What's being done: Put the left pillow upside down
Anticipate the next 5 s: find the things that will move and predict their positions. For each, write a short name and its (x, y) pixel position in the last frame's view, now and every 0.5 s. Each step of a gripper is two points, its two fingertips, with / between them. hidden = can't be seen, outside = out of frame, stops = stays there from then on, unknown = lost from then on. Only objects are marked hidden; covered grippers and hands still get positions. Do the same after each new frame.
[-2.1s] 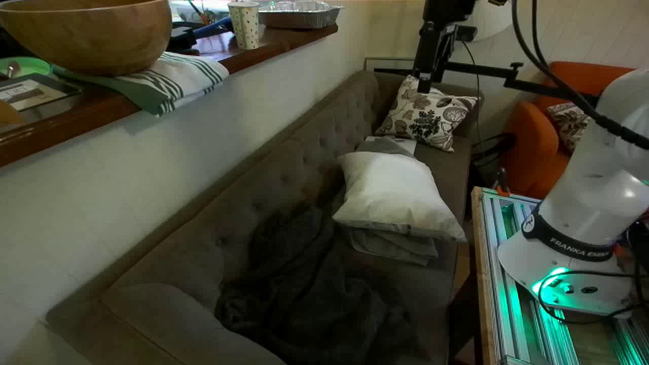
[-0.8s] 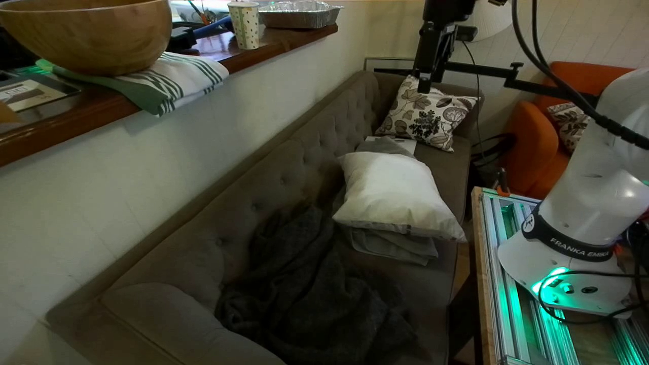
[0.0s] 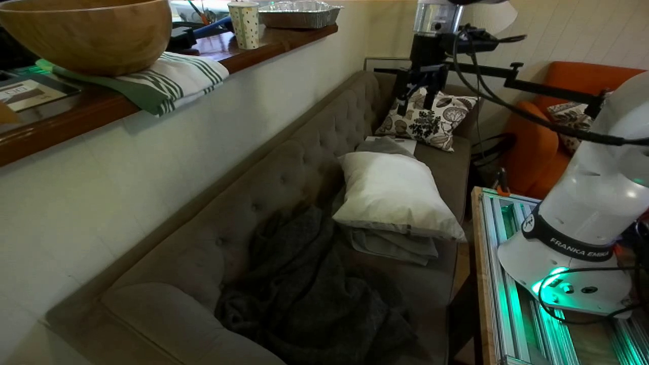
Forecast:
gripper: (426, 109)/(402, 115) (420, 137)/(392, 141) (417, 141)/(390, 145) (399, 146)/(371, 151) (377, 163)/(351, 169) (376, 164)/(350, 170) (360, 185)/(335, 191) (356, 194)/(333, 200) (357, 199)/(335, 206) (365, 201)/(344, 211) (366, 204)/(356, 209)

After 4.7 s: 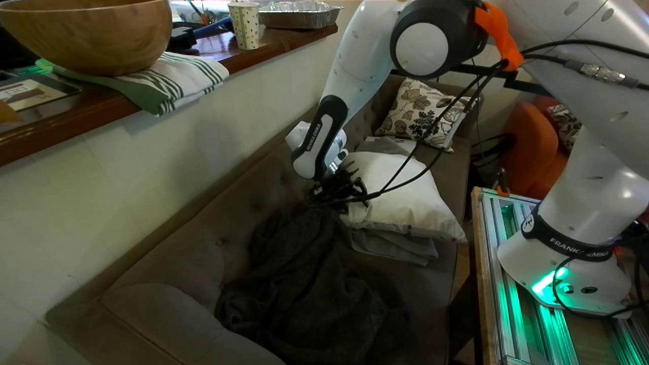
white pillow with branch print: (393, 196) (397, 194) (396, 192) (388, 184) (376, 164) (344, 131) (332, 115) (319, 122) (318, 123) (316, 124) (317, 133)
gripper: (367, 204)/(352, 212) (364, 199)/(360, 201) (358, 188)/(357, 189) (351, 159)/(349, 159) (350, 119)/(349, 119) (348, 71)/(346, 70) (332, 48)/(330, 47) (314, 55)/(312, 55) (314, 58)/(312, 58) (299, 52)/(298, 52) (299, 74)/(297, 74)

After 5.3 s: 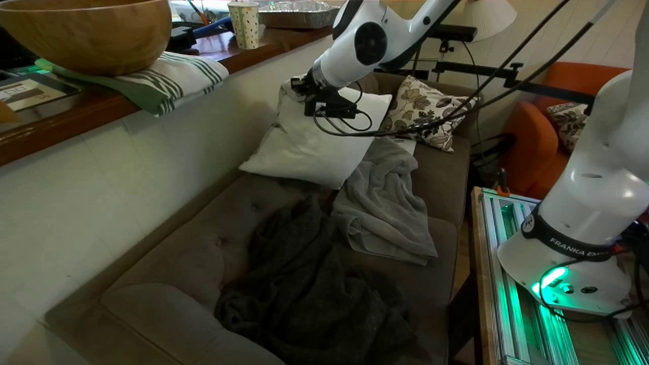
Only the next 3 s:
white pillow with branch print: (317, 140) (323, 152) (328, 167) (329, 194) (331, 221) stops
gripper: (302, 95)/(300, 95) (310, 123)/(309, 123) (332, 150)/(322, 148) (348, 131)/(325, 126) (348, 116)/(326, 114) (363, 101)/(347, 107) (377, 83)/(365, 93)

